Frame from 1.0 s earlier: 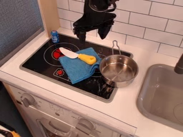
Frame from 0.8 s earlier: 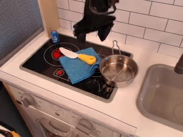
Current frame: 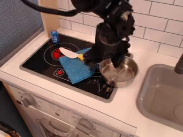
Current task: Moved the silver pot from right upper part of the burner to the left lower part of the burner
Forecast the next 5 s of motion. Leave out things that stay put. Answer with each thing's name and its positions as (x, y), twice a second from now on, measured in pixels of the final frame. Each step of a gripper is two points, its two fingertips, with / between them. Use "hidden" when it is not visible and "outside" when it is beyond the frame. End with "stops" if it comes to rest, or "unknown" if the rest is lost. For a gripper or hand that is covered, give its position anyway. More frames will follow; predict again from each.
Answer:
silver pot: (119, 70) (119, 70) (130, 69) (131, 68) (132, 66) (130, 68) (124, 56) (92, 58) (61, 60) (37, 62) (38, 60)
black robot gripper: (92, 70)/(116, 67) (98, 80)/(118, 76) (113, 78)/(119, 76) (114, 76)/(120, 74) (115, 74)/(121, 72) (113, 74)/(119, 71) (104, 64)/(110, 60) (74, 69)/(80, 64) (45, 74)/(51, 69) (22, 77)/(28, 71) (25, 78)/(32, 70)

